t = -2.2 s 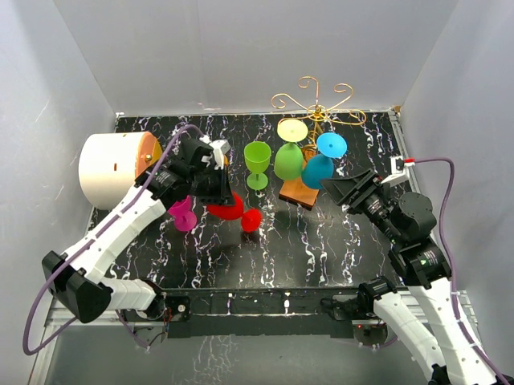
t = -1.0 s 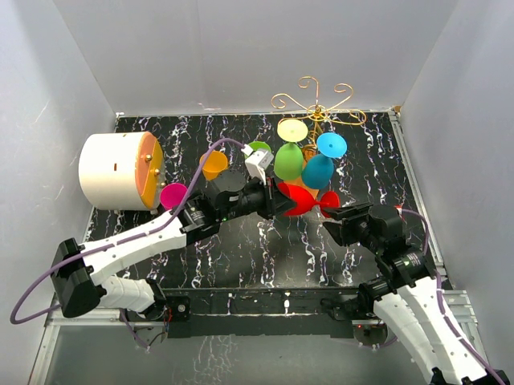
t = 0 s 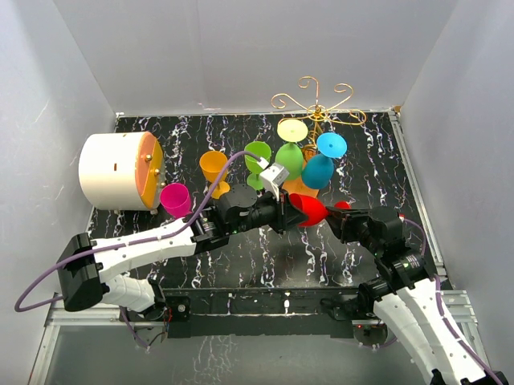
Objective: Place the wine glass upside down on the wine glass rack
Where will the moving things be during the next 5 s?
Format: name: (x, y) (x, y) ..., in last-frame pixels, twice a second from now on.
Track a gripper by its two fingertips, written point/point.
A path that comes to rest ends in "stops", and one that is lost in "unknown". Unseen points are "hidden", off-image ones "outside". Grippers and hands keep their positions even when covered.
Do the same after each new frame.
red wine glass: (314, 211) (324, 205) (334, 199) (344, 193) (326, 203) (309, 207) (302, 207) (289, 204) (273, 200) (254, 188) (248, 151)
robot's left gripper: (308, 217)/(309, 217) (299, 216)/(309, 223) (274, 211)/(292, 220) (278, 198)/(299, 209) (274, 183)/(285, 180) (285, 179)/(292, 171) (291, 182)/(294, 174) (294, 182)/(295, 180) (287, 181)/(287, 181) (255, 158)/(255, 157) (249, 118)/(250, 117)
robot's right gripper: (328, 208)/(326, 215) (329, 205)/(328, 208) (350, 190)/(351, 192) (353, 177)/(356, 176) (329, 188)/(331, 186) (306, 195)/(308, 192) (301, 195)/(302, 193) (286, 199)/(287, 196) (279, 201)/(285, 190) (294, 209)/(305, 190) (305, 207)/(318, 189)

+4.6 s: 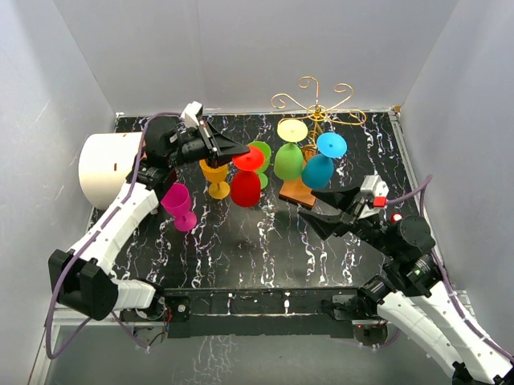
red wine glass: (247, 179) (249, 141) (264, 126) (283, 120) (278, 118) (272, 117) (268, 117) (267, 119) (270, 123) (274, 124) (274, 124)
robot's left gripper: (249, 150)/(249, 149) (251, 112)/(251, 111) (269, 98)/(269, 97) (291, 93)/(291, 93) (290, 88)/(291, 88) (279, 87)/(279, 86) (275, 91)/(275, 90) (274, 94)/(275, 92) (270, 100)/(274, 96) (253, 109)/(265, 101) (212, 134)/(232, 132)
robot's right gripper: (299, 209)/(310, 191) (309, 205)/(323, 187) (321, 207)/(336, 189) (319, 207)/(333, 189) (317, 205)/(332, 188) (317, 205)/(332, 188) (316, 204)/(331, 187) (316, 204)/(331, 187) (314, 203)/(328, 186) (313, 201)/(328, 185) (313, 192)/(328, 182)

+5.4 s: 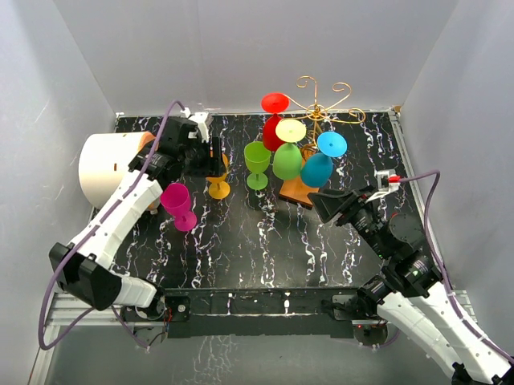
orange wine glass: (215, 172) (215, 172) (216, 172) (213, 174) (216, 181) (240, 196) (271, 207) (289, 213) (294, 217) stops
robot's left gripper: (208, 169)/(224, 170) (216, 168)/(226, 169) (222, 165)/(227, 166) (222, 171)/(227, 171) (225, 172)/(226, 172) (242, 196)/(243, 196) (269, 204)/(270, 204) (286, 217)/(286, 218) (296, 225)/(297, 226) stops
robot's right gripper: (309, 192)/(323, 190) (307, 199)/(319, 199) (302, 203)/(315, 203) (301, 203)/(314, 204) (301, 202)/(313, 204) (303, 205)/(310, 215) (304, 208)/(305, 219) (305, 218)/(305, 230) (304, 218)/(304, 230) (304, 214)/(303, 219) (302, 211)/(301, 215)

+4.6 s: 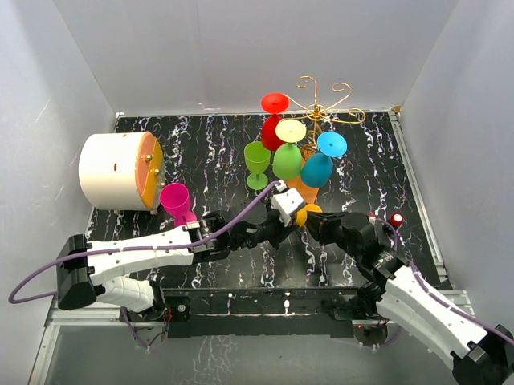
orange wine glass: (295, 217) (296, 215) (301, 216) (318, 219) (332, 215) (327, 210) (321, 206) (318, 202) (315, 199) (313, 195) (308, 195)
robot's left gripper: (299, 225)/(299, 226) (298, 225)/(299, 226) (290, 222)/(301, 237) (276, 212)/(291, 226) (280, 190)/(296, 199) (299, 187)/(313, 189) (299, 181)/(307, 175) (303, 183)/(306, 179) (303, 181)/(305, 179) (303, 182)/(304, 182) (300, 183)/(300, 183)
robot's right gripper: (304, 212)/(303, 218) (303, 209)/(302, 212) (307, 206)/(306, 208) (338, 204)/(338, 206) (348, 193)/(350, 193) (323, 195)/(326, 193) (321, 191)/(324, 189) (314, 189)/(317, 186) (311, 189)/(313, 187) (306, 193)/(318, 180) (334, 193)/(350, 181)

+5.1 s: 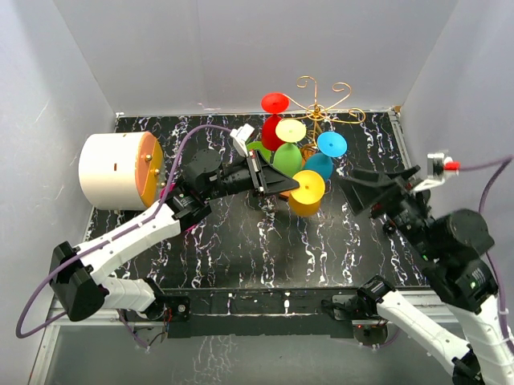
orange wine glass: (306, 195) (303, 197) (307, 194) (311, 189) (324, 201) (340, 204) (353, 192) (367, 179) (375, 156) (387, 129) (398, 112)
robot's left gripper: (299, 184)/(299, 184) (296, 187)/(297, 187) (296, 187)/(297, 187) (295, 188)/(298, 186) (279, 187)/(289, 184) (261, 184)/(274, 182) (249, 181)/(265, 179) (245, 181)/(262, 179) stops
robot's right gripper: (336, 176)/(351, 169) (312, 183)/(322, 184) (308, 186)/(315, 187) (311, 188)/(312, 189) (321, 196)/(322, 197) (334, 194)/(336, 195) (349, 183)/(351, 184) (353, 163)/(355, 165) (370, 150)/(372, 152) (374, 113)/(376, 115) (393, 91)/(394, 93)

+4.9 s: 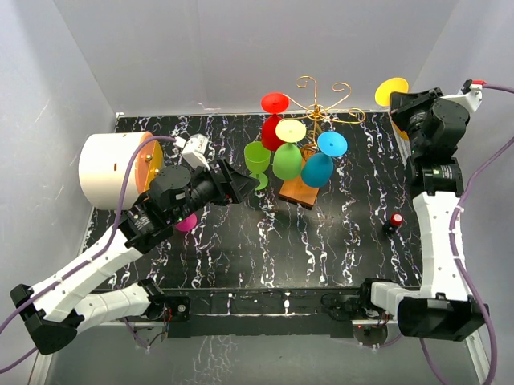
orange wine glass: (401, 112) (378, 113) (355, 115) (354, 119) (354, 123) (358, 127) (365, 128) (363, 132) (354, 136) (347, 136) (347, 136)
robot's left gripper: (241, 181)/(258, 180) (241, 181)/(258, 180) (240, 181)/(257, 180) (239, 181)/(256, 180) (239, 181)/(256, 180) (238, 181)/(255, 180) (237, 181)/(255, 180) (237, 182)/(254, 181) (236, 182)/(254, 182) (216, 182)/(241, 184) (179, 190)/(201, 189)
robot's right gripper: (395, 93)/(396, 95) (367, 94)/(368, 96) (357, 98)/(357, 100) (350, 103)/(350, 104) (351, 107)/(351, 108) (358, 111)/(358, 113) (364, 109)/(365, 111) (362, 106)/(364, 109) (364, 101)/(371, 111) (378, 99)/(391, 114) (386, 131)/(401, 145)

